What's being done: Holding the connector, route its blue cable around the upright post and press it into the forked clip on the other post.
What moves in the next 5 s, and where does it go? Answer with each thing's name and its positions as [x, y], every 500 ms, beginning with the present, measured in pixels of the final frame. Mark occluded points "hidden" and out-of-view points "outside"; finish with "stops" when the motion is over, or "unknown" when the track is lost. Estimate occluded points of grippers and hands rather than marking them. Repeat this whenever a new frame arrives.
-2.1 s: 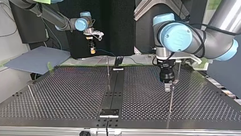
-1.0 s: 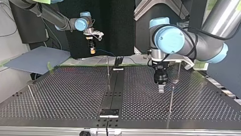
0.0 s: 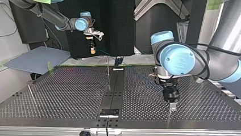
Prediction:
blue cable with connector: [141, 74] [144, 82] [145, 85] [144, 83] [143, 79] [142, 79] [143, 83] [144, 83] [143, 82] [144, 81] [145, 81]
robot's left gripper: [173, 105] [183, 119] [181, 128] [171, 118] [167, 111] [162, 109] [169, 115] [165, 111] [160, 102] [156, 98] [153, 95]

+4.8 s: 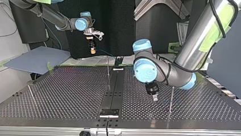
blue cable with connector: [145, 80] [146, 81] [147, 81] [148, 80] [149, 80] [149, 80] [149, 80] [149, 80] [150, 79] [150, 77] [150, 77]
robot's left gripper: [154, 96] [150, 91] [146, 87] [145, 84] [145, 82] [141, 79] [137, 76] [131, 70] [129, 65] [125, 63] [124, 62]

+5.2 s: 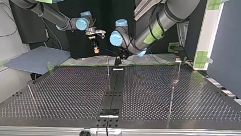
robot's left gripper: [125, 61] [123, 58] [119, 58] [116, 57] [114, 56] [115, 56] [117, 56] [116, 55] [116, 55] [116, 57] [115, 58]
robot's right gripper: [97, 50] [97, 50] [97, 50] [95, 51] [94, 51] [94, 51] [94, 51] [94, 51] [94, 51] [95, 54] [94, 57]

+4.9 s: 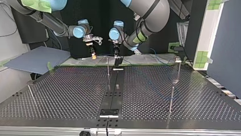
blue cable with connector: [148, 80] [146, 81] [145, 82] stops
robot's left gripper: [115, 57] [115, 61] [117, 62] [118, 63] [117, 65] [115, 64] [114, 60] [113, 60] [110, 55] [108, 53] [110, 52]
robot's right gripper: [94, 56] [92, 58] [90, 59] [89, 61] stops

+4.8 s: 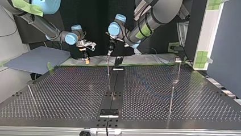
blue cable with connector: [145, 83] [145, 83] [148, 80] [150, 78] [150, 76] [151, 75] [151, 75] [151, 74] [151, 73] stops
robot's left gripper: [109, 53] [110, 52] [111, 50] [114, 49] [113, 49] [112, 48] [115, 47] [114, 49] [115, 50] [114, 49] [114, 53]
robot's right gripper: [88, 61] [88, 61] [89, 56] [92, 52] [90, 53] [92, 54] [92, 51] [93, 51] stops

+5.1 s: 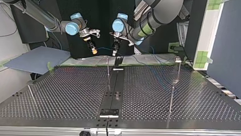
blue cable with connector: [152, 72] [153, 71] [152, 72] [149, 73] [147, 75] [146, 76] [145, 76] stops
robot's left gripper: [114, 54] [116, 54] [114, 53] [114, 54] [113, 52] [112, 55] [112, 55] [112, 58] [112, 61] [114, 63] [114, 63]
robot's right gripper: [95, 51] [95, 51] [94, 51] [90, 53] [88, 54] [87, 56] [85, 56] stops

